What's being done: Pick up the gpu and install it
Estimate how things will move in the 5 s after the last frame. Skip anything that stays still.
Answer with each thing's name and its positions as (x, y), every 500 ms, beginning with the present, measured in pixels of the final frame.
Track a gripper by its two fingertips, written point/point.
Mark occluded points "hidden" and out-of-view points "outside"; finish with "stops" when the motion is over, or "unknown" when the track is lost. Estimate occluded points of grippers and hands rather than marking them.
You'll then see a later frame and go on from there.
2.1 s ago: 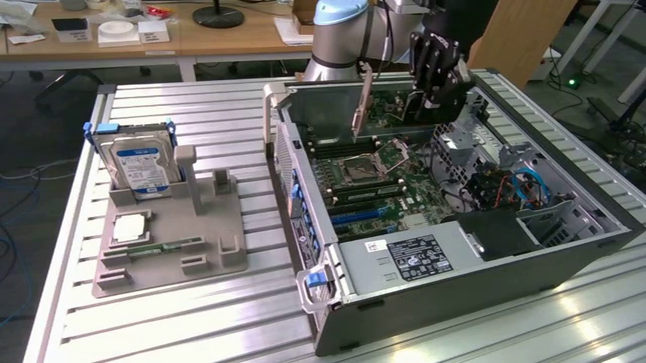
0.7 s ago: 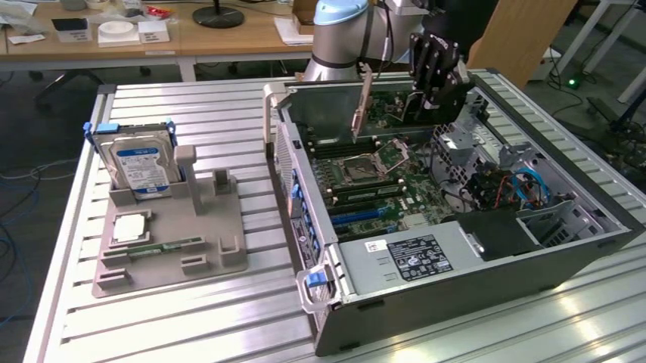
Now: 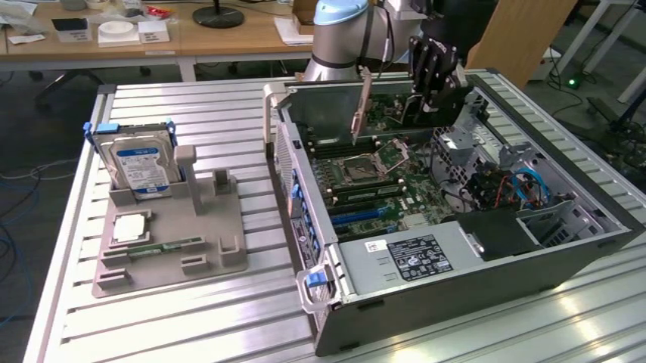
graphics card: (406, 109) (401, 113) (398, 116) (396, 120) (394, 124) (393, 128) (390, 132) (387, 138) (384, 144) (381, 149) (379, 153)
gripper: (414, 114)/(419, 121) (411, 117)/(416, 124) (408, 119)/(413, 126) (409, 123)/(414, 130) (406, 125)/(411, 133) (403, 129)/(408, 136) (400, 133)/(405, 141) (395, 138)/(399, 146) (393, 144)/(397, 151) (389, 148)/(394, 156) (387, 152)/(391, 160)

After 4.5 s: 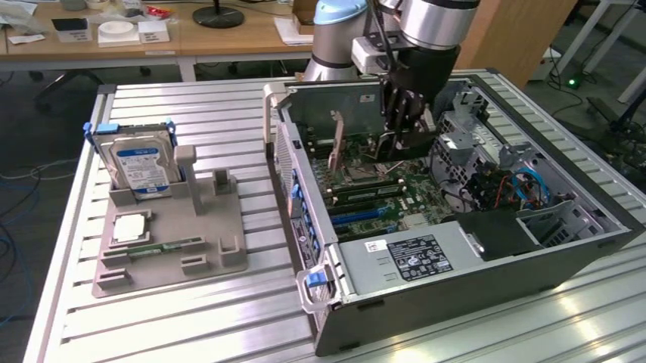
graphics card: (381, 149) (379, 153) (378, 156) (376, 160) (375, 163) (374, 167) (372, 170) (371, 174) (370, 177) (368, 180) (367, 183)
gripper: (389, 148)/(394, 156) (387, 152)/(391, 160) (387, 155)/(392, 163) (383, 158)/(388, 166) (384, 162)/(389, 171) (383, 166)/(388, 174) (382, 170)/(386, 178) (379, 173)/(384, 181) (380, 177)/(384, 185) (378, 180)/(382, 189) (375, 183)/(379, 192)

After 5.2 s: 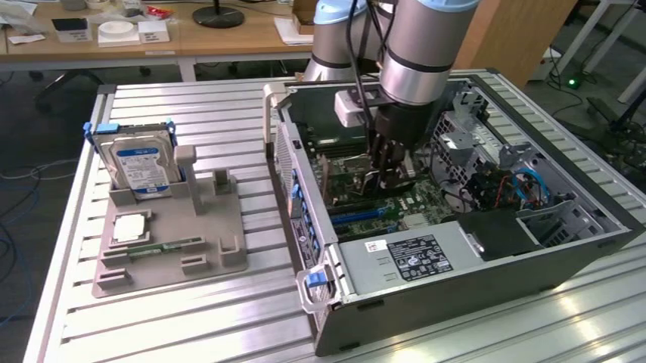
graphics card: (366, 185) (366, 187) (365, 189) (364, 191) (363, 192) (362, 194) stops
gripper: (374, 184)/(378, 193) (373, 187)/(377, 195) (372, 188)/(376, 196) (371, 190)/(375, 198) (370, 192)/(374, 200) (368, 194)/(372, 202) stops

